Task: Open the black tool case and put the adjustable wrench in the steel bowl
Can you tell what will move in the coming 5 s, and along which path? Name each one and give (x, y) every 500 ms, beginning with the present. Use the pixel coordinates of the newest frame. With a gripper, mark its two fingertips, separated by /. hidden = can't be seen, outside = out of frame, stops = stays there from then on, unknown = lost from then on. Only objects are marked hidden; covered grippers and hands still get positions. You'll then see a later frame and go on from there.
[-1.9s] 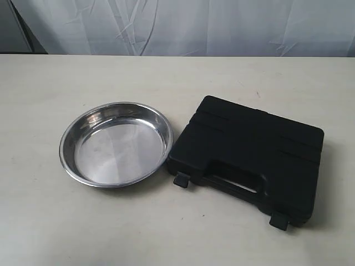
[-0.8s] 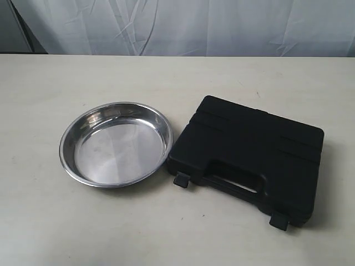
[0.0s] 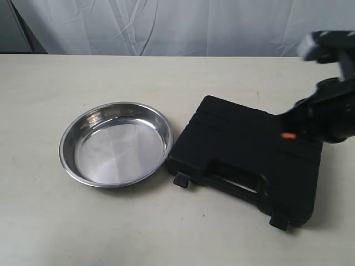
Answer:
black tool case: (248, 158) (248, 158) (248, 158) (251, 158) (262, 162) (276, 152) (283, 152) (286, 166) stops
robot's right gripper: (274, 129)/(274, 129) (230, 186)/(247, 174) (232, 193)/(247, 181) (233, 184)/(244, 175) (243, 145)/(254, 137) (312, 73)/(320, 66) (339, 57)/(346, 50) (330, 58)/(330, 58) (233, 150)/(233, 150) (315, 204)/(315, 204) (232, 107)/(232, 107)

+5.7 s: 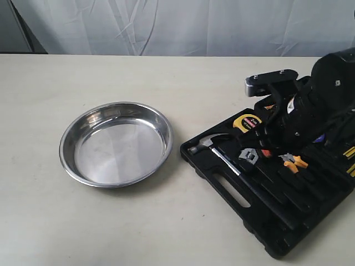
black tool case: (286, 166) (286, 166) (285, 161) (285, 161) (284, 161) (282, 158) (276, 151) (279, 156) (282, 165) stops
black-handled adjustable wrench: (272, 175) (272, 175) (270, 170) (270, 170) (270, 170) (268, 168) (260, 161) (265, 166) (271, 170) (261, 152) (235, 118)
robot's right gripper: (263, 150)/(263, 150) (251, 168)/(273, 157) (255, 167)/(264, 162) (260, 154)/(261, 154) (251, 159)/(266, 152) (251, 168)/(266, 161) (246, 164)/(259, 157) (247, 160)/(257, 155) (257, 164)/(267, 159) (256, 151)/(267, 146) (216, 115)/(227, 110)

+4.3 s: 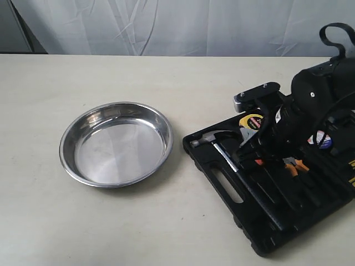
black-handled adjustable wrench: (271, 165) (245, 131) (172, 112) (129, 132) (127, 148) stops
robot's right gripper: (256, 158)/(267, 153) (247, 134)/(257, 130) (152, 96)/(162, 91) (117, 132)/(124, 127) (119, 129)/(119, 129) (112, 93)/(112, 93) (170, 83)/(170, 83) (217, 99)/(217, 99) (325, 115)/(325, 115) outside outside

